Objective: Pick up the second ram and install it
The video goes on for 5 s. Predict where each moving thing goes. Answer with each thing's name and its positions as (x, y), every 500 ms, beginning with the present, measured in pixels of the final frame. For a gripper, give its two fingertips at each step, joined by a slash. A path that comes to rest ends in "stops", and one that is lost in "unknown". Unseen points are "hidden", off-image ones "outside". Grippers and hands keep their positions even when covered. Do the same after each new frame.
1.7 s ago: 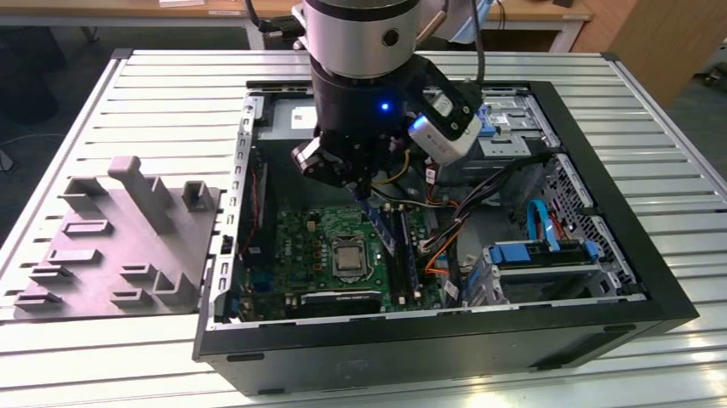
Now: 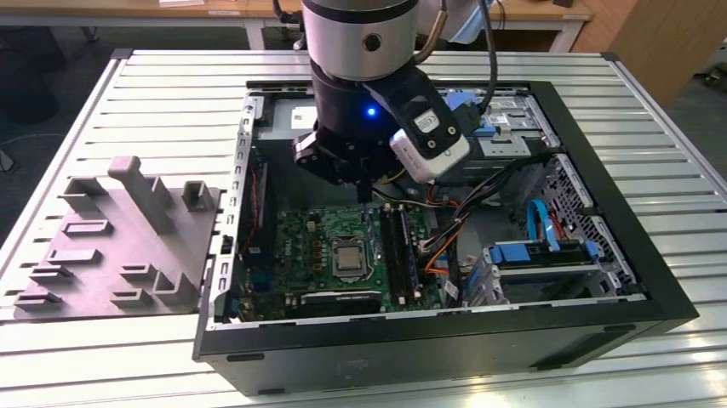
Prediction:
blue RAM stick: (365, 204) (365, 205) (365, 205) (365, 205) (366, 205) (371, 207) (375, 208) (378, 209) (381, 210) (383, 212) (386, 213)
gripper: (367, 204)/(366, 204) (368, 205)/(367, 205) (368, 205)/(367, 205) (368, 205)/(367, 205) (369, 205)/(368, 205) (373, 205)/(372, 205) (379, 206)/(378, 206) (383, 207)/(382, 208) stops

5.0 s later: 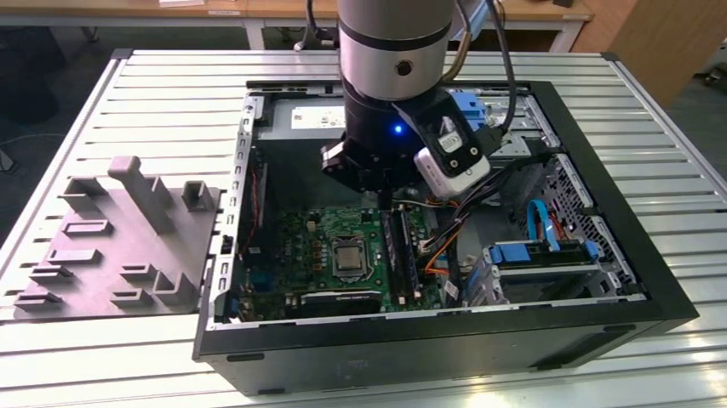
blue RAM stick: (386, 213) (388, 214) (390, 214) (392, 215) (394, 215) (394, 216) (394, 218) stops

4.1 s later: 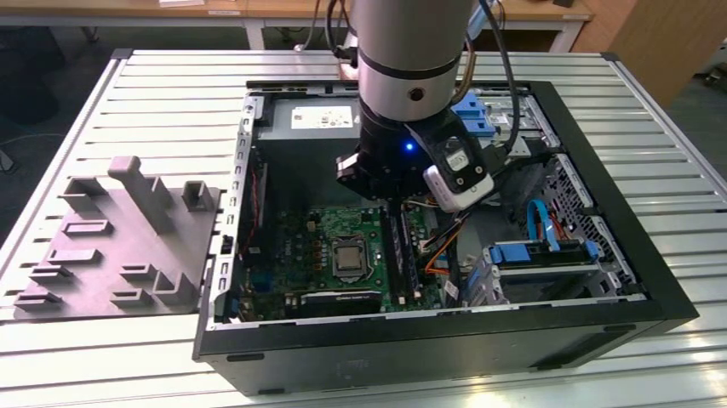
blue RAM stick: (395, 221) (396, 222) (398, 223) (399, 224) (399, 226) (399, 228) (399, 230) (398, 233) stops
gripper: (396, 216)/(395, 216) (398, 217)/(396, 217) (400, 217)/(398, 217) (401, 218)/(400, 218) (401, 219)/(400, 219) (401, 221)/(400, 221) (401, 224)/(400, 224) (400, 227)/(399, 227) stops

